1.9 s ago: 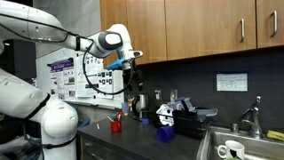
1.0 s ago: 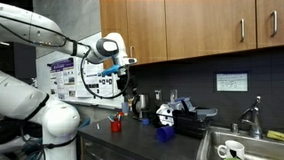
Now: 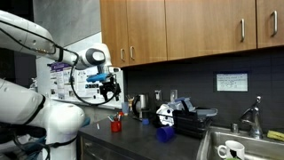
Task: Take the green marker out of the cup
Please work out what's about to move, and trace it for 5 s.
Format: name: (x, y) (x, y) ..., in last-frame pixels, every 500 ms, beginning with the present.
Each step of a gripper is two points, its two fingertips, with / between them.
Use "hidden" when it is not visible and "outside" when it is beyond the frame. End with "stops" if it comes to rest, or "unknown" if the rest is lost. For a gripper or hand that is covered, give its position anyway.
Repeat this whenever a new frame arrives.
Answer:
gripper: (118, 101)/(107, 102) (114, 102)/(104, 103) (111, 104)/(101, 106) (113, 107)/(103, 108) (114, 110)/(104, 111) (114, 113)/(104, 113) (114, 116)/(104, 116) stops

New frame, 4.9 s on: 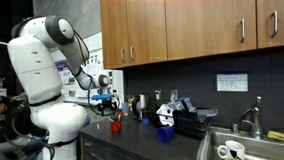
green marker: (113, 122) (113, 122) (113, 122) (112, 123) (112, 123) (112, 123) (110, 122) (109, 122) (109, 119) (109, 112) (105, 107)
red cup: (116, 126) (116, 126) (116, 126) (115, 126) (115, 126) (115, 126) (112, 127) (107, 128) stops
gripper: (114, 116)/(104, 117) (113, 118)/(104, 118) (112, 119)/(108, 120) (110, 119)/(110, 119) (112, 117)/(110, 118) (113, 117)/(107, 117) (110, 118)/(108, 118) (110, 118)/(109, 118) (111, 115)/(109, 115) (112, 107)/(110, 107) (106, 100)/(104, 100)

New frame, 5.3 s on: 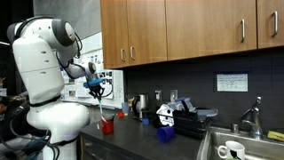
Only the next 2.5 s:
green marker: (101, 107) (96, 114) (93, 121) (93, 124) (97, 127) (97, 127)
gripper: (101, 100)/(100, 101) (95, 108)/(94, 108) (94, 115)/(92, 116) (92, 119)/(91, 119) (97, 117)/(90, 119) (103, 114)/(92, 115)

